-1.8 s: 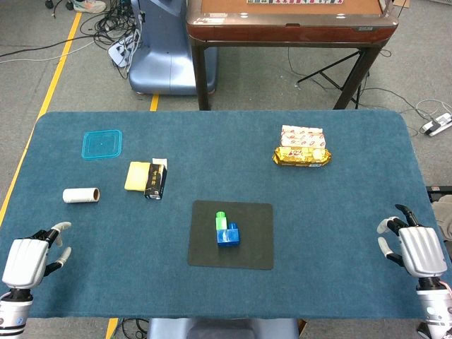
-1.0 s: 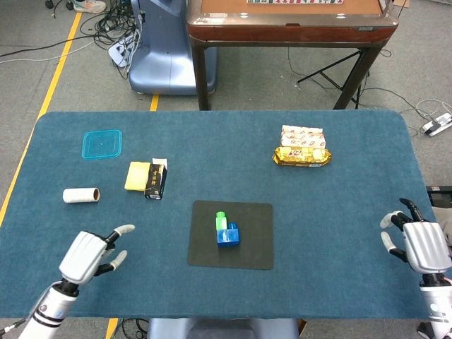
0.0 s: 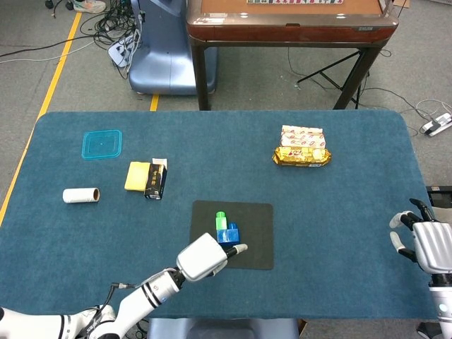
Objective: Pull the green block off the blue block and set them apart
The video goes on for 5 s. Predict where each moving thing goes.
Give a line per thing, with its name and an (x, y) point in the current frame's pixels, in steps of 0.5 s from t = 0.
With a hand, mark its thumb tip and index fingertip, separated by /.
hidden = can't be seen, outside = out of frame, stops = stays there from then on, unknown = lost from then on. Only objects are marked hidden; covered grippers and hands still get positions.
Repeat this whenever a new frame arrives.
green block: (221, 221) (221, 221) (221, 221) (220, 220) (218, 219) (214, 218) (212, 219) stops
blue block: (228, 236) (228, 236) (228, 236) (227, 235) (221, 234) (210, 232) (200, 226) stops
left robot hand: (226, 261)/(246, 246) (230, 255)/(250, 238) (230, 253)/(251, 238) (227, 249)/(247, 237) (218, 244)/(234, 238) (206, 243)/(221, 239) (191, 246)/(202, 237) (188, 259)/(200, 247) (194, 251)/(212, 223) (202, 242)/(221, 209) (196, 239)/(212, 204)
right robot hand: (392, 233)/(391, 226) (391, 236)/(389, 229) (390, 236)/(388, 229) (388, 237)/(387, 230) (386, 237)/(385, 230) (385, 237)/(384, 230) (383, 236)/(382, 229) (383, 235)/(382, 228) (386, 233)/(385, 226) (393, 232)/(392, 225) (391, 232)/(390, 225)

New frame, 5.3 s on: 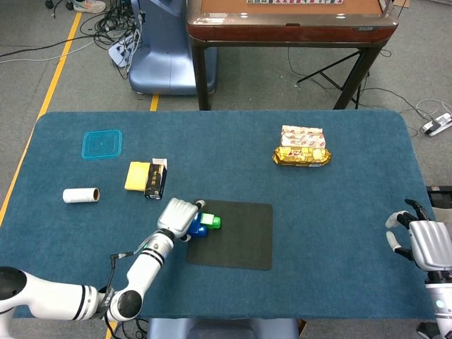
green block: (210, 221) (211, 221) (213, 222) (215, 221) (213, 213) (211, 209) (210, 205) (212, 204) (216, 205) (219, 206) (219, 207)
blue block: (196, 225) (197, 225) (199, 225) (200, 225) (198, 219) (197, 216) (196, 212) (198, 212) (202, 213) (204, 214) (205, 215)
left robot hand: (189, 237)/(204, 202) (190, 236)/(201, 203) (192, 236)/(202, 205) (194, 237)/(201, 206) (193, 232)/(197, 202) (192, 230)/(195, 200) (192, 226)/(195, 197) (194, 226)/(196, 196) (198, 228)/(200, 198) (201, 229)/(203, 199) (203, 229)/(204, 200)
right robot hand: (388, 232)/(387, 226) (387, 234)/(386, 227) (381, 232)/(380, 225) (361, 225)/(361, 217) (316, 218)/(316, 204) (272, 219)/(270, 201) (246, 218)/(244, 198) (237, 213)/(234, 192) (229, 212)/(226, 190) (223, 213)/(220, 190) (219, 215)/(218, 197)

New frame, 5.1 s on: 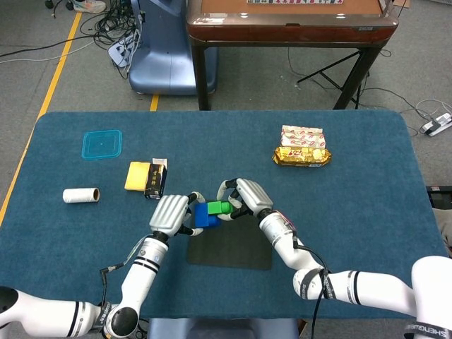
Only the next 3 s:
green block: (220, 208) (221, 208) (225, 209) (241, 211) (273, 211) (285, 221) (291, 234)
blue block: (206, 215) (204, 215) (200, 214) (199, 218) (197, 212) (198, 203) (199, 195)
left robot hand: (203, 230)/(204, 201) (201, 229)/(202, 200) (196, 228)/(197, 199) (194, 232)/(196, 203) (195, 232)/(199, 196) (160, 231)/(163, 191) (117, 229)/(117, 188)
right robot hand: (218, 215)/(218, 198) (218, 216)/(221, 201) (223, 217)/(226, 201) (239, 219)/(241, 204) (257, 219)/(253, 177) (290, 219)/(284, 173) (328, 221)/(320, 177)

